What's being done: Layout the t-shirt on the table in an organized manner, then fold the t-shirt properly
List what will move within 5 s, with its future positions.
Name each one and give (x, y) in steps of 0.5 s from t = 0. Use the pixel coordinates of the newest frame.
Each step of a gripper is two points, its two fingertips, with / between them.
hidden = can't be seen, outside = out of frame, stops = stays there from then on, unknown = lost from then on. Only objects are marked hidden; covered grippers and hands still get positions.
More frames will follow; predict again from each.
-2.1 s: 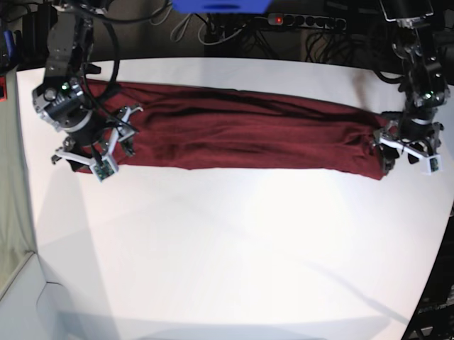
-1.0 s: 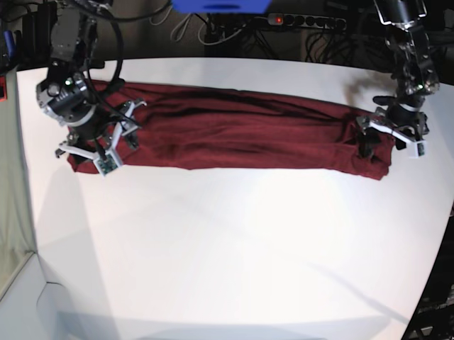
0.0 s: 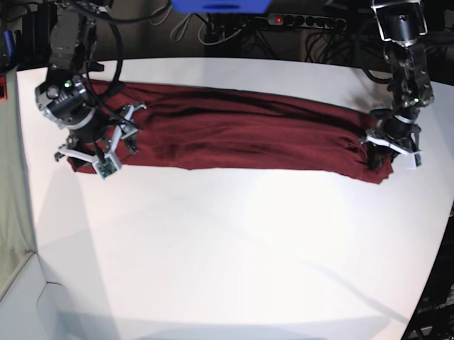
dark red t-shirt: (221, 132) (225, 132) (228, 132) (221, 132) (201, 131) (192, 131) (189, 131) (184, 131) stops
robot's left gripper: (378, 161)/(368, 164) (393, 157)/(390, 158) (391, 157)/(387, 158) (354, 161)/(350, 161) (257, 167)/(252, 166) (217, 156)/(212, 154) (206, 164)/(201, 162) (192, 160)/(183, 156) (201, 184)/(171, 172) (233, 173)/(206, 165) (172, 140)/(155, 126)
robot's right gripper: (134, 153)/(110, 166) (135, 152)/(111, 166) (153, 138)/(130, 151) (140, 148)/(116, 161) (137, 150)/(114, 162) (131, 155)/(108, 167) (130, 155)/(106, 167) (130, 158)/(106, 170) (129, 158)/(106, 170) (129, 158)/(106, 170) (116, 160)/(92, 170)

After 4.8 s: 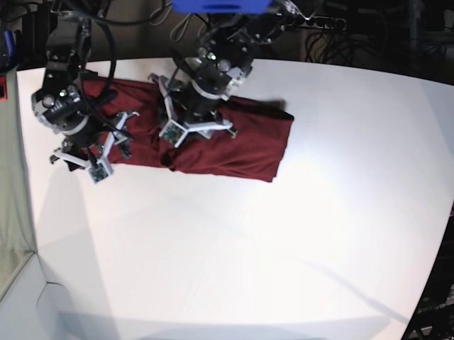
dark red t-shirt: (183, 131) (179, 130) (177, 129) (176, 129) (175, 128) (177, 130) (182, 131) (186, 132) (192, 132) (212, 133) (231, 134)
robot's left gripper: (182, 138)/(165, 126) (229, 168)/(208, 158) (177, 132)/(161, 118) (261, 174)/(243, 163) (286, 170)/(268, 162) (288, 164)/(271, 156) (307, 158)/(289, 151) (309, 155)/(292, 148) (311, 177)/(291, 170) (357, 168)/(338, 166) (351, 143)/(332, 141)
robot's right gripper: (128, 157)/(105, 169) (107, 165)/(83, 174) (98, 165)/(73, 173) (91, 157)/(64, 165) (81, 138)/(50, 141) (98, 127)/(69, 128) (99, 128)/(74, 128) (103, 135)/(101, 135) (101, 153)/(99, 153) (154, 163)/(152, 164) (222, 161)/(220, 162)

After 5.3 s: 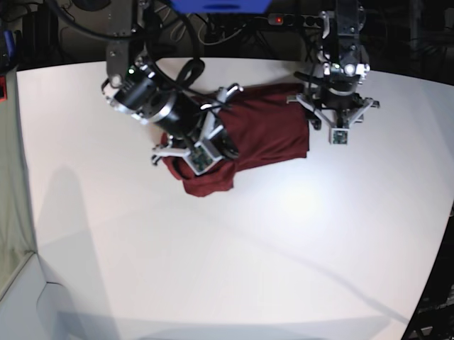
dark red t-shirt: (238, 135) (250, 131) (256, 129) (255, 128) (255, 128) (255, 128) (255, 128) (255, 127) (255, 124) stops
robot's left gripper: (334, 130)/(316, 129) (332, 131)/(314, 130) (333, 130)/(315, 128) (349, 128)/(327, 128) (372, 131)/(348, 132) (372, 131)/(349, 132) (375, 135)/(351, 137) (378, 145)/(354, 147) (399, 151)/(375, 153) (396, 148)/(372, 147) (349, 160)/(306, 150)
robot's right gripper: (235, 155)/(233, 157) (305, 128)/(303, 130) (316, 121)/(314, 124) (328, 113)/(313, 139) (264, 150)/(245, 169) (266, 128)/(248, 145) (257, 132)/(256, 133) (282, 85)/(281, 86) (282, 65)/(281, 66) (286, 60)/(280, 74) (279, 67)/(271, 86)

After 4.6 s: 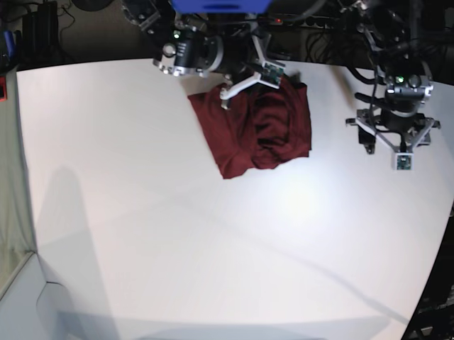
dark red t-shirt: (255, 123) (255, 123) (255, 123) (259, 125) (276, 133) (278, 133) (279, 133) (281, 134) (283, 137) (295, 141) (309, 140)
robot's left gripper: (397, 152)/(368, 151) (338, 164)/(295, 152) (315, 153)/(275, 139) (334, 165)/(295, 154) (352, 176)/(312, 166) (355, 177)/(315, 167) (347, 168)/(308, 158) (329, 159)/(319, 157) (331, 170)/(329, 169) (344, 182)/(342, 182) (358, 157)/(356, 157)
robot's right gripper: (286, 58)/(279, 77) (274, 71)/(266, 89) (271, 71)/(263, 90) (258, 77)/(249, 95) (238, 118)/(225, 133) (233, 142)/(219, 157) (233, 142)/(219, 157) (233, 142)/(219, 157) (233, 142)/(218, 157) (233, 142)/(218, 157) (250, 143)/(236, 158)

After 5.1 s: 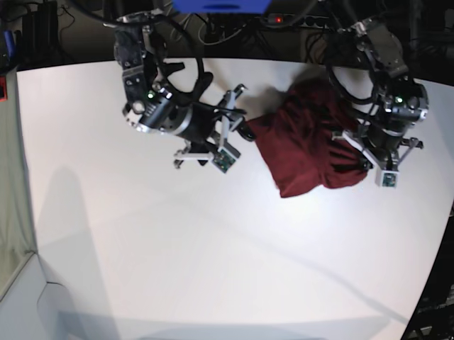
dark red t-shirt: (311, 140) (317, 135) (312, 137) (314, 136) (312, 135) (312, 135) (275, 138) (239, 141) (207, 144) (194, 149) (187, 153)
robot's left gripper: (362, 166)/(360, 166) (362, 151)/(361, 151) (371, 151)/(353, 152) (405, 158)/(369, 163) (397, 140)/(364, 149) (357, 125)/(329, 137) (334, 149)/(324, 154) (288, 183)/(283, 180) (201, 180)/(198, 174) (185, 193)/(182, 186) (180, 230)/(164, 192)
robot's right gripper: (251, 140)/(237, 155) (250, 143)/(236, 157) (250, 144)/(236, 158) (246, 148)/(232, 163) (240, 151)/(227, 166) (234, 150)/(220, 165) (224, 150)/(211, 165) (200, 162)/(185, 174) (158, 170)/(143, 180) (129, 160)/(113, 167) (128, 156)/(112, 164)

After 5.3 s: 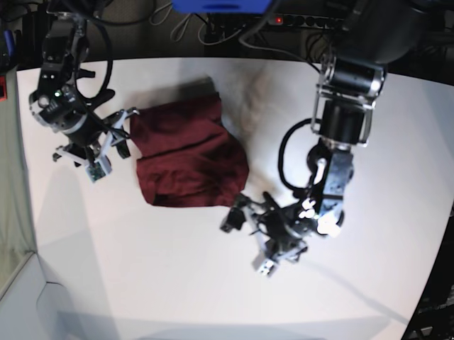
dark red t-shirt: (188, 154) (188, 154) (188, 154) (187, 154) (192, 159) (191, 164) stops
robot's left gripper: (250, 251)/(217, 227) (275, 182)/(239, 172) (256, 179)/(221, 171) (230, 167)/(226, 167) (242, 179)/(240, 179) (237, 198)/(235, 199) (260, 196)/(240, 206) (292, 194)/(270, 201) (259, 194)/(233, 192) (255, 161)/(228, 158) (218, 149)/(188, 142)
robot's right gripper: (128, 157)/(112, 165) (145, 159)/(128, 167) (145, 154)/(128, 162) (145, 153)/(129, 160) (145, 152)/(129, 160) (155, 149)/(139, 158) (153, 150)/(137, 158) (152, 146)/(137, 154) (145, 171)/(128, 180) (122, 163)/(105, 169) (130, 143)/(115, 149)

